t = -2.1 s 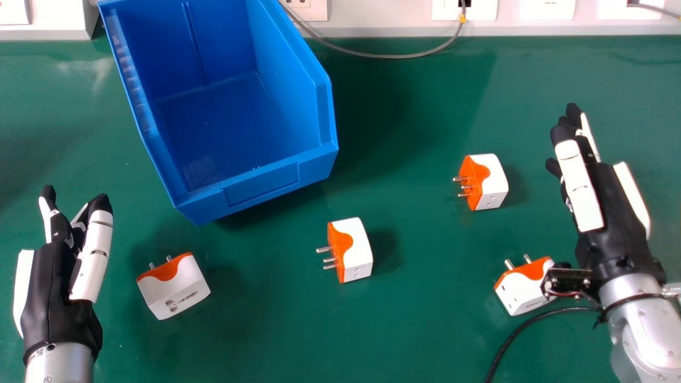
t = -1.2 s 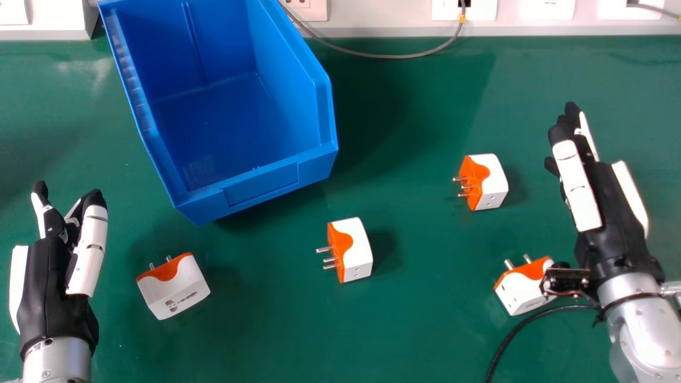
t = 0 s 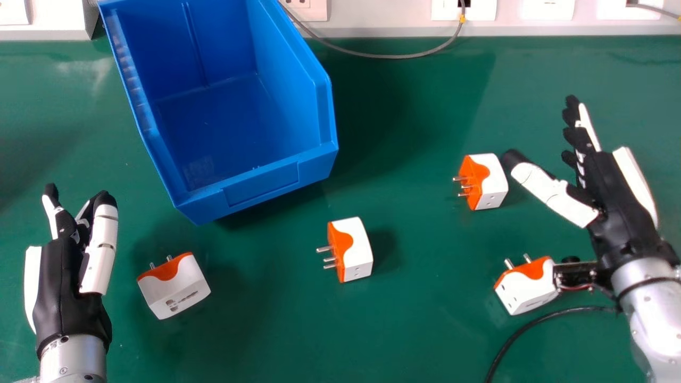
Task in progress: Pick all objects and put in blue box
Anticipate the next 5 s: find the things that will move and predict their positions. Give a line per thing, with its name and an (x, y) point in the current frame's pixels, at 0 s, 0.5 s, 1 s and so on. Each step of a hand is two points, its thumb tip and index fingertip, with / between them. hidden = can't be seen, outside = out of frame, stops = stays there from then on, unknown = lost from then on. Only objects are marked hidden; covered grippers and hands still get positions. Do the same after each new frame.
left robot hand: (105, 196)/(51, 188) (109, 198)/(54, 191) (109, 190)/(53, 184) (103, 184)/(46, 178) (96, 179)/(39, 173) (88, 174)/(32, 168) (86, 177)/(29, 170) stops
right robot hand: (507, 157)/(571, 100) (485, 197)/(532, 91) (479, 207)/(496, 91) (484, 214)/(484, 100) (491, 222)/(480, 111) (498, 229)/(475, 122) (499, 230)/(472, 128) (500, 231)/(470, 133) (501, 232)/(468, 138) (498, 225)/(469, 142) (496, 219)/(469, 147)

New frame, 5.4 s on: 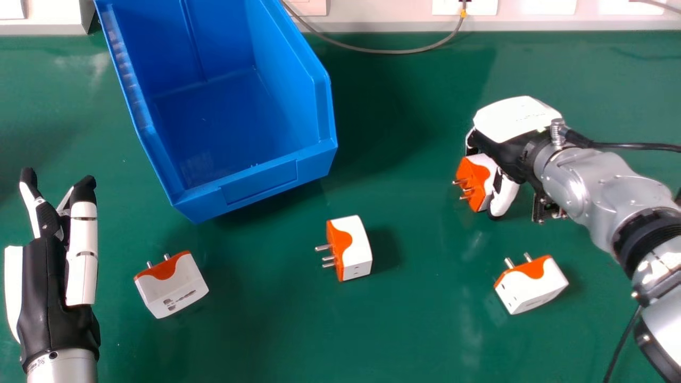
white and orange plug adapter: (480, 183) (476, 181) (472, 179) (449, 183) (399, 197) (348, 211) (301, 199) (258, 148) (215, 98) (232, 103) (246, 105)
left robot hand: (87, 180)/(28, 172) (88, 180)/(28, 172) (88, 180)/(28, 172) (89, 178)/(28, 170) (89, 175)/(28, 167) (90, 171)/(28, 164) (92, 168)/(30, 161) (96, 167)/(35, 159) (100, 165)/(40, 157) (99, 166)/(44, 159) (101, 166)/(48, 159)
right robot hand: (494, 214)/(469, 150) (487, 213)/(466, 148) (481, 213)/(463, 147) (457, 220)/(438, 150) (409, 238)/(382, 162) (361, 256)/(325, 174) (315, 246)/(276, 161) (272, 195)/(237, 111) (230, 144)/(198, 62) (246, 146)/(215, 64) (260, 146)/(229, 66)

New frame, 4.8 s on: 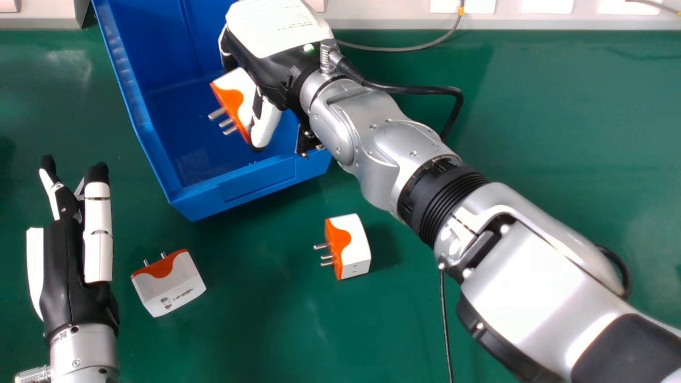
white and orange plug adapter: (242, 105) (253, 104) (249, 95) (235, 94) (213, 93) (176, 97) (192, 115) stops
left robot hand: (99, 167)/(47, 160) (104, 165)/(50, 157) (116, 166)/(55, 159) (121, 165)/(59, 157) (125, 163)/(62, 156) (127, 161)/(64, 152) (127, 160)/(64, 152) (123, 160)/(63, 153) (119, 158)/(61, 152) (113, 154)/(56, 146) (107, 155)/(52, 148)
right robot hand: (255, 147)/(226, 66) (268, 146)/(235, 66) (265, 137)/(233, 57) (252, 137)/(218, 56) (230, 133)/(203, 50) (182, 121)/(187, 25) (174, 107)/(184, 10) (195, 99)/(215, 0) (309, 115)/(351, 0) (426, 140)/(494, 29) (486, 222)/(519, 103)

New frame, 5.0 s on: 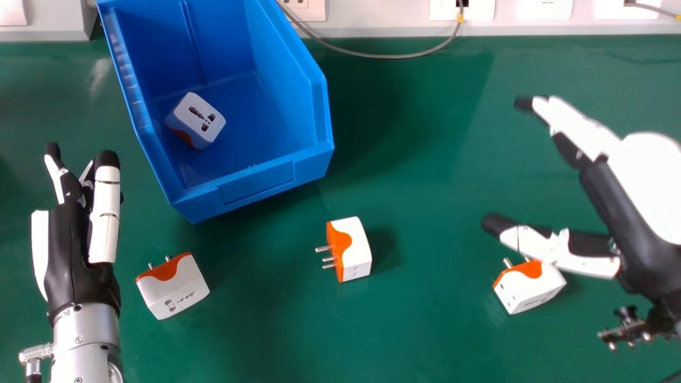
white and orange plug adapter: (530, 284) (530, 284) (530, 284) (530, 284) (530, 284) (530, 284) (530, 284) (527, 282) (518, 274) (508, 265) (499, 256)
left robot hand: (107, 155)/(52, 148) (100, 156)/(45, 148) (95, 158)/(42, 150) (89, 159)/(37, 151) (84, 161)/(31, 153) (83, 159)/(29, 151) (80, 159)/(25, 151) (76, 161)/(18, 154) (73, 165)/(13, 157) (70, 168)/(10, 160) (69, 171)/(8, 163)
right robot hand: (486, 222)/(519, 103) (503, 281)/(509, 174) (507, 304)/(495, 192) (511, 318)/(484, 207) (534, 333)/(497, 236) (547, 327)/(511, 236) (548, 319)/(511, 234) (545, 309)/(508, 232) (536, 298)/(505, 228) (524, 287)/(502, 222) (514, 277)/(498, 217)

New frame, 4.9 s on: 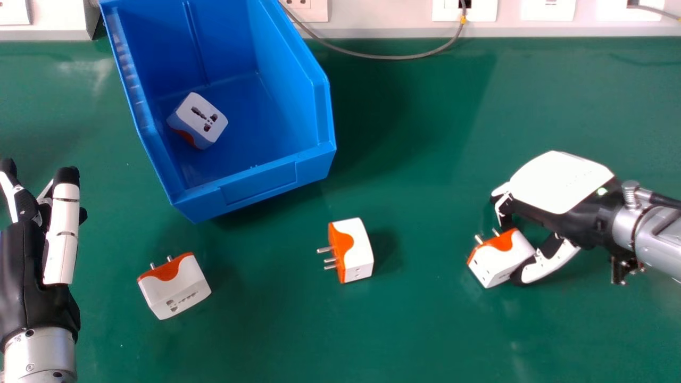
white and orange plug adapter: (500, 257) (493, 249) (485, 242) (480, 235) stops
left robot hand: (68, 171)/(7, 163) (71, 172)/(10, 163) (73, 172)/(14, 164) (76, 172)/(16, 164) (77, 169)/(17, 161) (81, 165)/(21, 157) (89, 156)/(31, 149) (104, 141)/(49, 137) (108, 141)/(54, 138) (99, 154)/(43, 149) (86, 168)/(29, 161)
right robot hand: (515, 279)/(499, 218) (509, 271)/(492, 213) (504, 264)/(485, 208) (500, 256)/(480, 204) (505, 254)/(481, 206) (515, 257)/(492, 210) (535, 250)/(522, 209) (545, 231)/(549, 196) (502, 220)/(526, 155) (464, 232)/(513, 156) (435, 251)/(507, 170)

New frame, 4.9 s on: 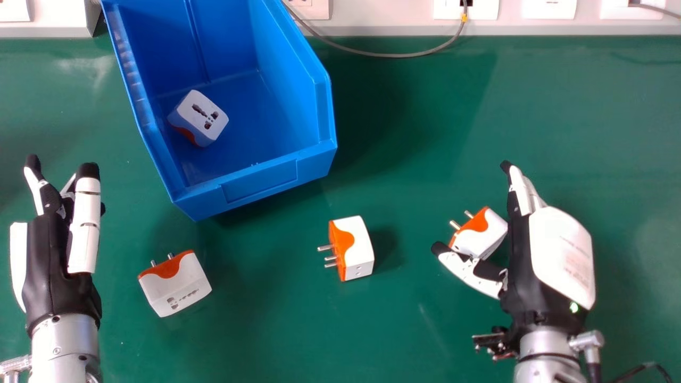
white and orange plug adapter: (479, 236) (479, 236) (479, 236) (477, 237) (475, 237) (478, 233) (482, 230) (484, 234) (483, 218) (474, 173) (455, 148)
left robot hand: (89, 167)/(32, 160) (72, 173)/(16, 165) (67, 174)/(13, 165) (65, 173)/(11, 164) (62, 172)/(9, 163) (60, 169)/(7, 161) (58, 167)/(5, 159) (57, 169)/(4, 161) (60, 173)/(4, 165) (65, 174)/(5, 165) (69, 172)/(6, 163)
right robot hand: (436, 248)/(505, 166) (429, 264)/(511, 186) (430, 256)/(508, 181) (433, 254)/(501, 179) (436, 253)/(495, 178) (441, 251)/(485, 185) (446, 249)/(475, 195) (448, 253)/(476, 207) (443, 239)/(475, 190) (427, 201)/(463, 141) (408, 185)/(443, 113)

